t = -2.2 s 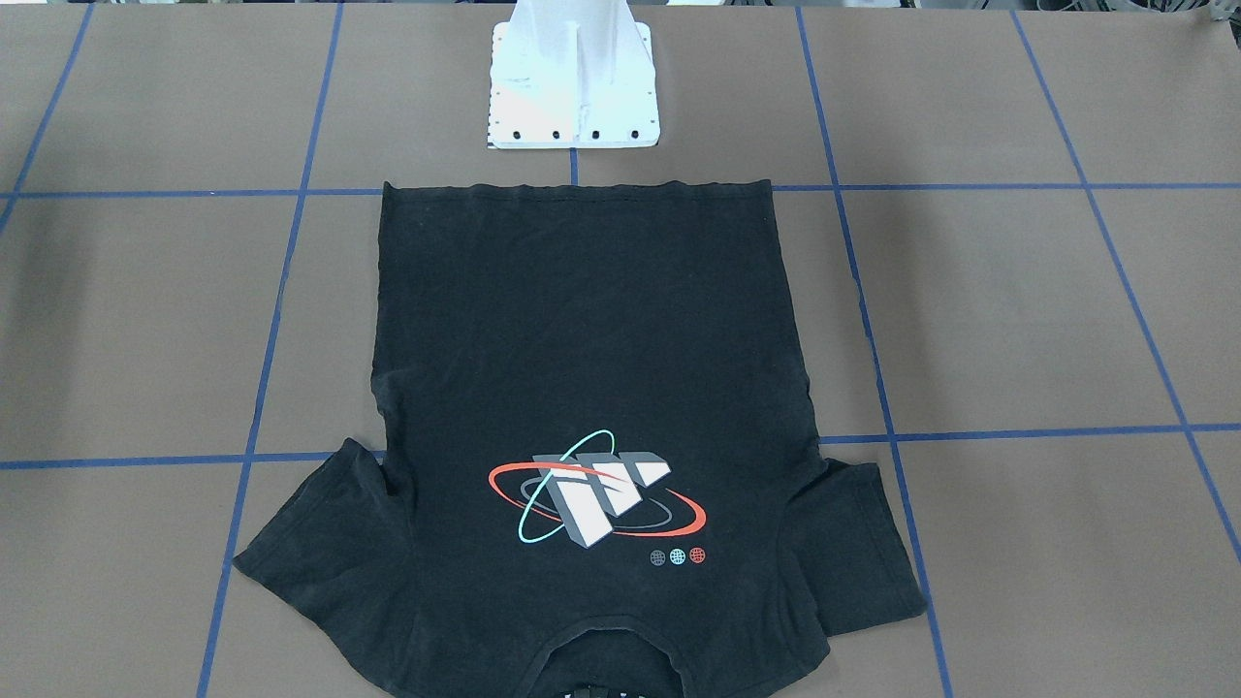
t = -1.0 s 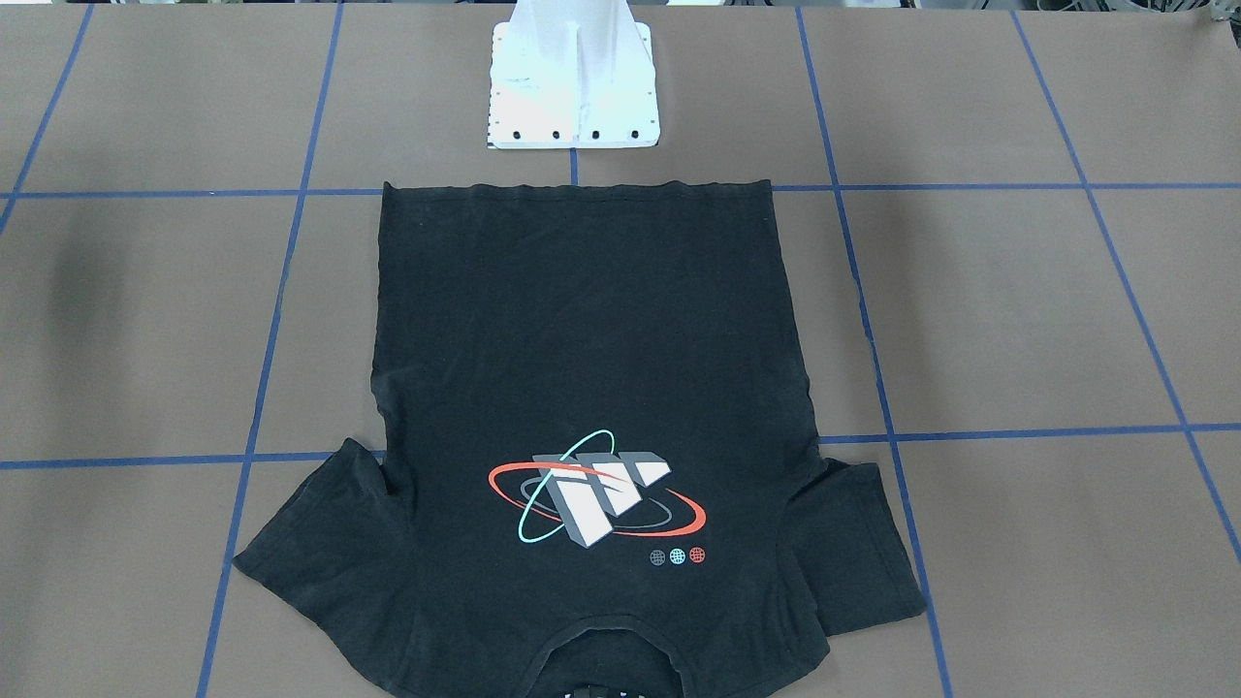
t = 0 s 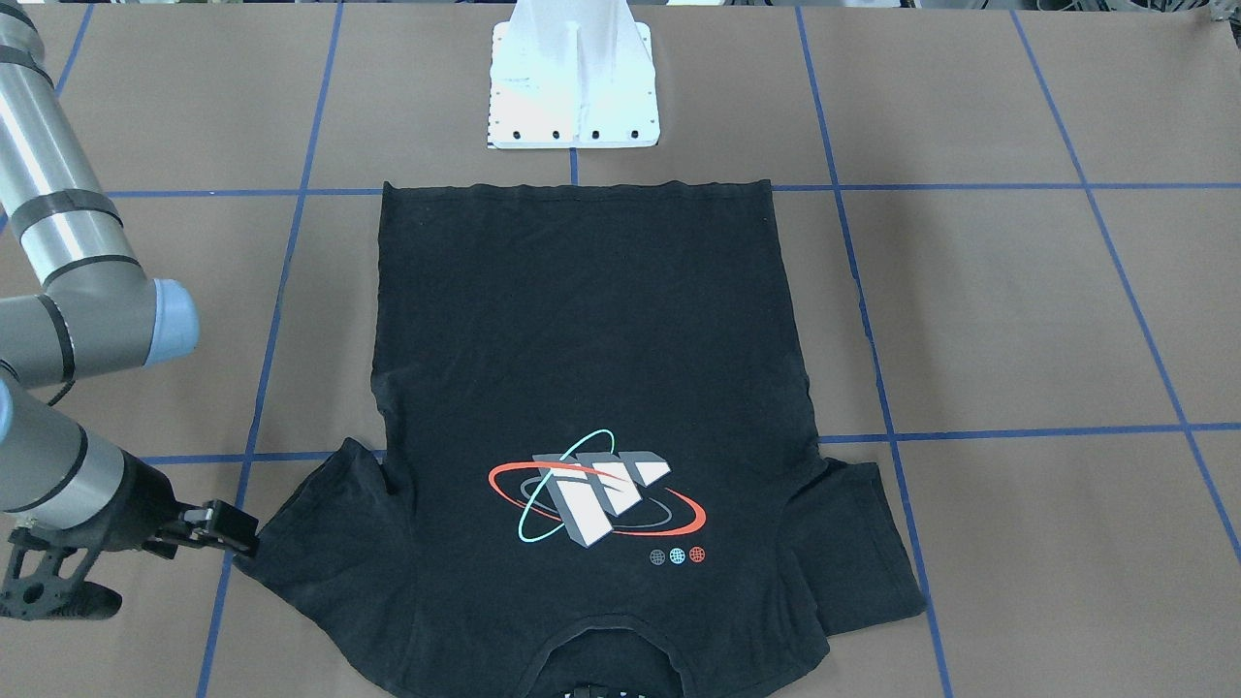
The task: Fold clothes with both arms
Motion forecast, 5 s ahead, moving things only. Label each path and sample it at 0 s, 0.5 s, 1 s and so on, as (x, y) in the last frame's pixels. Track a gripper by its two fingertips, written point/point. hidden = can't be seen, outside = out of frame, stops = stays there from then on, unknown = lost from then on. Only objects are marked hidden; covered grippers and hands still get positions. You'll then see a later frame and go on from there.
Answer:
robot's left gripper: outside outside outside outside outside outside outside outside outside (1237, 379)/(1163, 354) (1168, 456)/(1097, 432)
robot's right gripper: (248, 544)/(171, 546) (289, 603)/(224, 597) (275, 590)/(213, 584) (262, 579)/(204, 573) (258, 567)/(202, 562) (263, 563)/(214, 559) (263, 562)/(222, 559) (248, 559)/(246, 559) (261, 539)/(260, 539) (270, 531)/(269, 531) (336, 515)/(336, 515)

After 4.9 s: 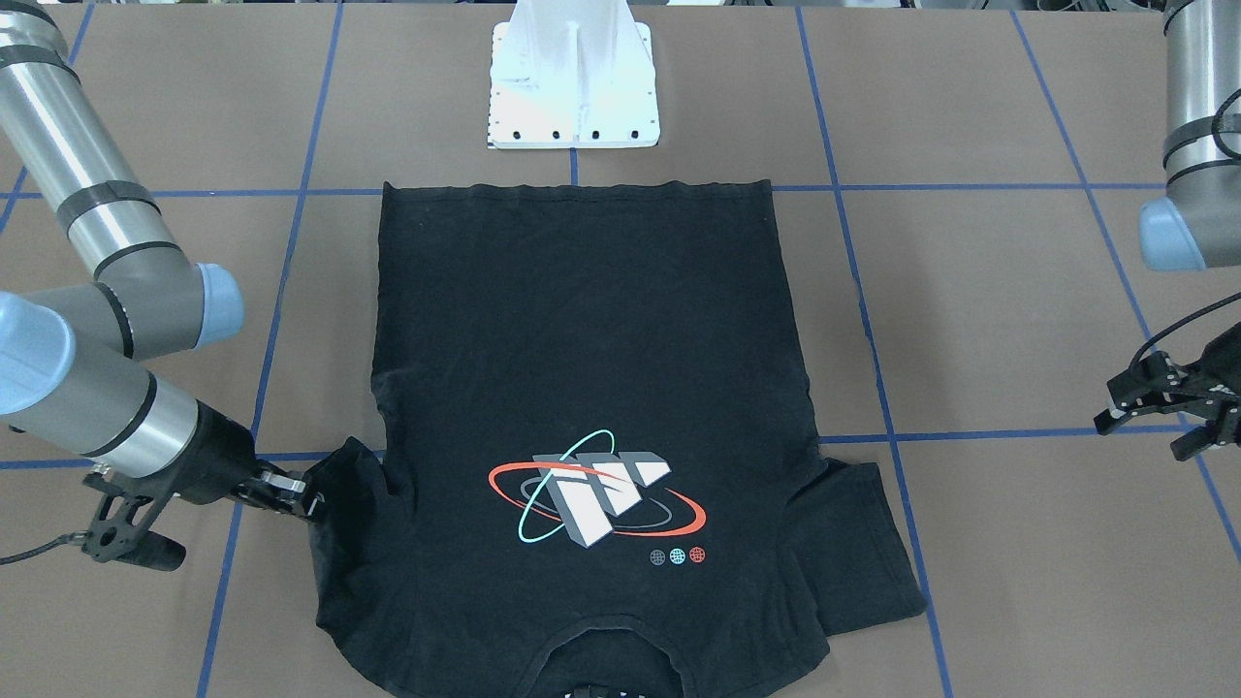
robot's left gripper: (1170, 452)/(1099, 427) (1161, 463)/(1091, 442) (1156, 468)/(1085, 448) (1109, 495)/(1037, 473) (1045, 533)/(973, 509) (991, 578)/(924, 554) (957, 600)/(905, 580) (942, 603)/(901, 586) (936, 607)/(900, 592) (939, 614)/(904, 601) (934, 619)/(902, 607)
robot's right gripper: (320, 518)/(319, 518) (427, 523)/(426, 523) (469, 543)/(468, 543) (501, 553)/(472, 546) (538, 536)/(469, 523) (491, 501)/(425, 492) (468, 494)/(403, 484) (464, 493)/(399, 484) stops

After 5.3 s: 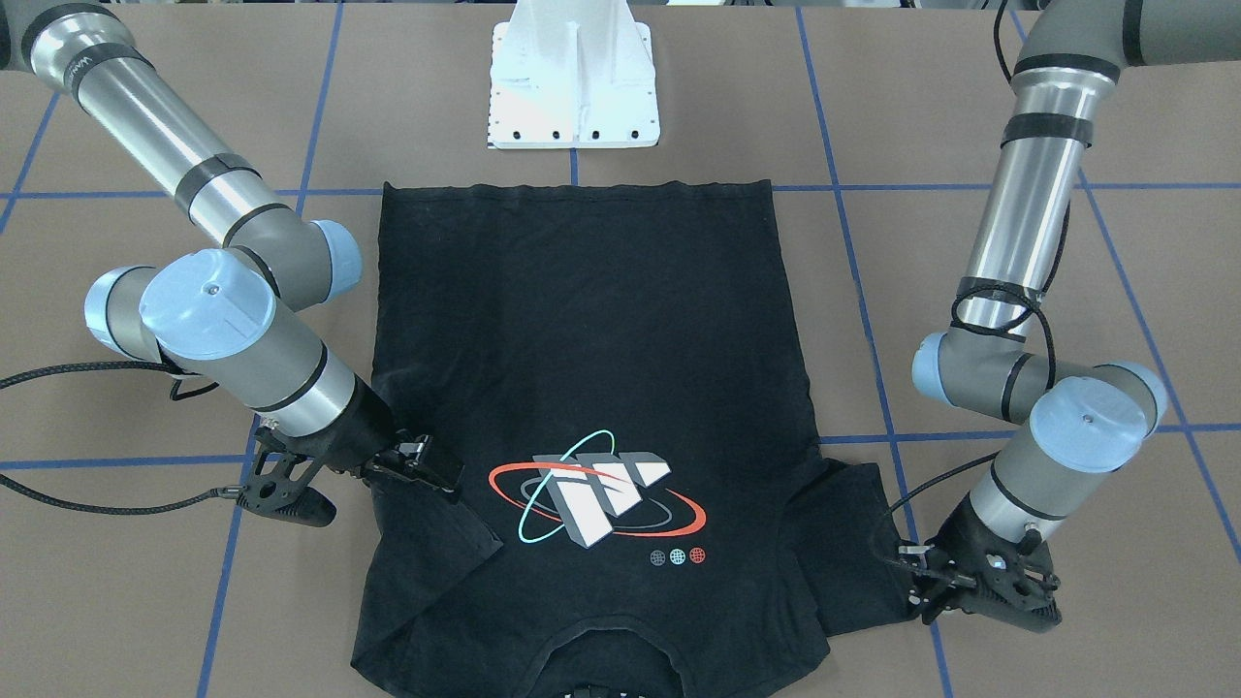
robot's left gripper: (925, 618)/(905, 612) (936, 625)/(936, 625) (945, 598)/(945, 598) (931, 571)/(931, 571) (817, 537)/(817, 537) (733, 558)/(733, 558) (739, 592)/(738, 592) (739, 612)/(738, 612) (741, 601)/(699, 598) (786, 490)/(717, 471) (815, 381)/(758, 357)
robot's right gripper: (456, 497)/(391, 487) (455, 497)/(390, 487) (455, 497)/(390, 487) (453, 497)/(388, 487) (451, 497)/(387, 487) (447, 497)/(383, 487) (444, 499)/(380, 488) (441, 500)/(378, 489) (441, 498)/(378, 487) (421, 452)/(366, 434) (444, 328)/(393, 307)

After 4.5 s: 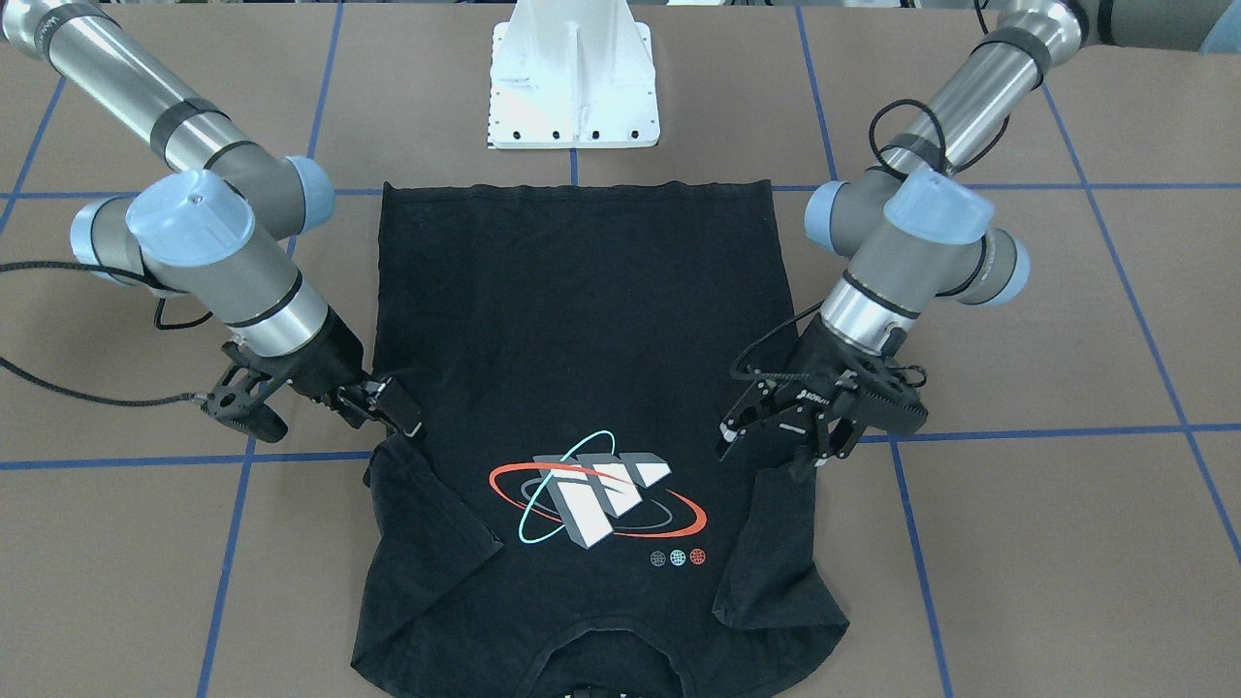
robot's left gripper: (788, 482)/(720, 464) (816, 377)/(759, 353) (829, 344)/(775, 318) (834, 351)/(780, 327) (838, 357)/(783, 333) (845, 363)/(789, 340) stops
robot's right gripper: (420, 446)/(366, 428) (445, 322)/(394, 301) (416, 224)/(371, 205) (421, 191)/(382, 174) (419, 190)/(384, 173) (416, 196)/(382, 180) (411, 204)/(380, 189) (404, 205)/(385, 195) (400, 202)/(388, 196) (407, 199)/(389, 190) (410, 194)/(394, 186)

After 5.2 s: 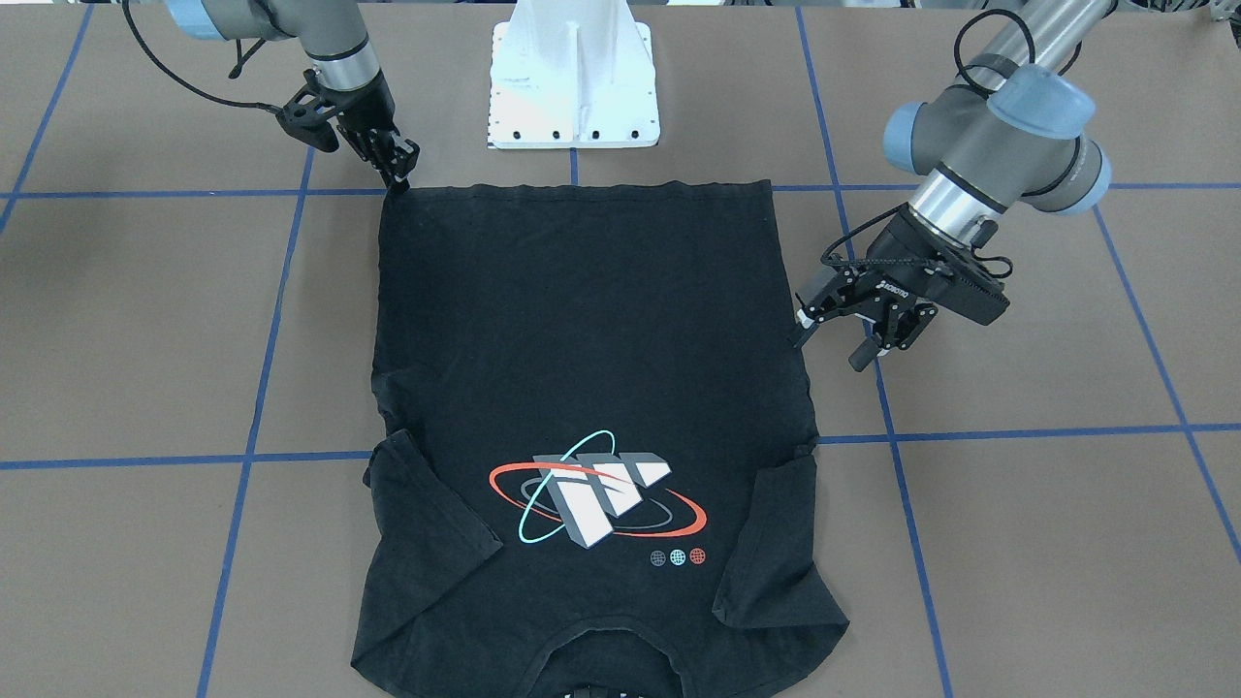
robot's left gripper: (850, 369)/(793, 347) (850, 372)/(793, 351) (850, 372)/(793, 351) (850, 372)/(793, 351) (849, 371)/(792, 350) (817, 344)/(763, 323) (813, 271)/(761, 256) (824, 213)/(775, 203) (778, 182)/(737, 183) (767, 181)/(734, 185) (767, 183)/(737, 187)
robot's right gripper: (407, 194)/(393, 187) (401, 193)/(393, 190) (401, 193)/(393, 190) (399, 195)/(390, 191) (393, 191)/(392, 191) (390, 173)/(389, 173) stops

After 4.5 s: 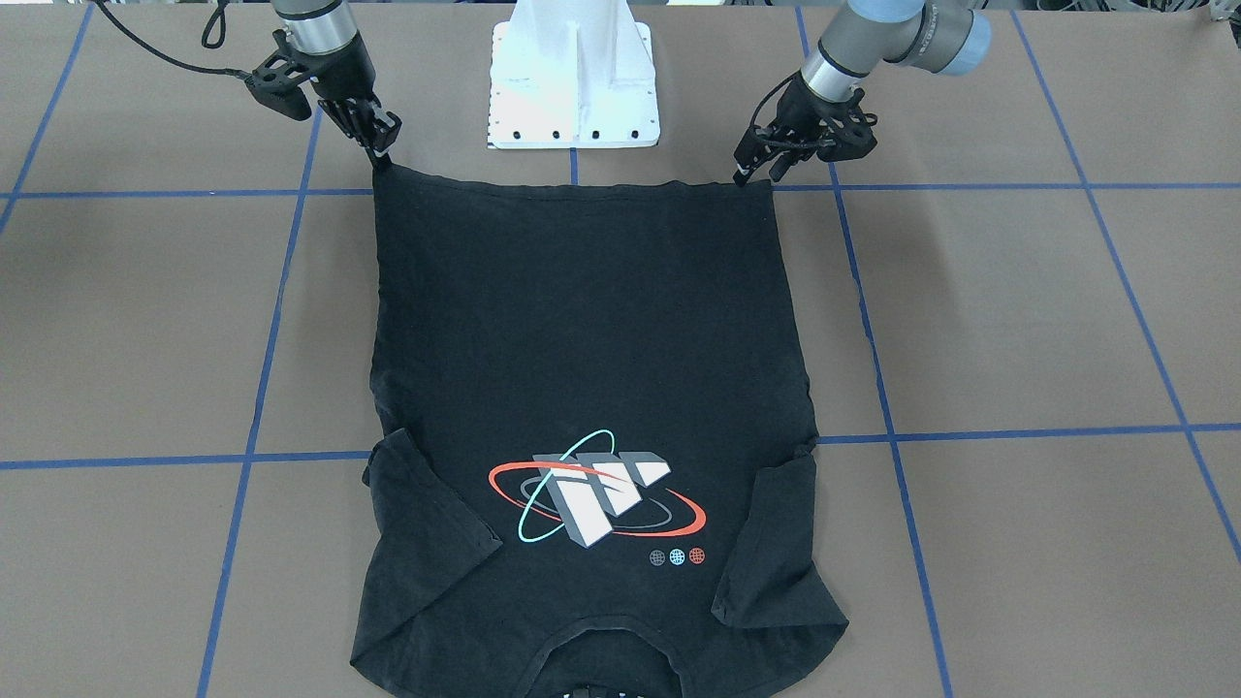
black printed T-shirt: (589, 454) (589, 454) (589, 454) (585, 439) (576, 412) (573, 414) (574, 436) (576, 457) (578, 472) (581, 486) (584, 493)
robot's left gripper: (767, 181)/(734, 185) (767, 183)/(738, 187) (762, 185)/(744, 188) (759, 178)/(758, 178) (748, 131)/(748, 131) (746, 87)/(745, 87) (752, 167)/(751, 167) (822, 289)/(820, 289) (838, 368)/(836, 368) (863, 462)/(861, 462) (868, 494)/(867, 494)
robot's right gripper: (385, 170)/(384, 169) (384, 170)/(384, 170) (383, 172)/(382, 172) (381, 174)/(380, 174) (359, 138)/(358, 138) (347, 100)/(346, 99) (354, 156)/(353, 155) (324, 269)/(322, 268) (287, 372)/(285, 371) (290, 476)/(288, 475) (290, 520)/(289, 519)

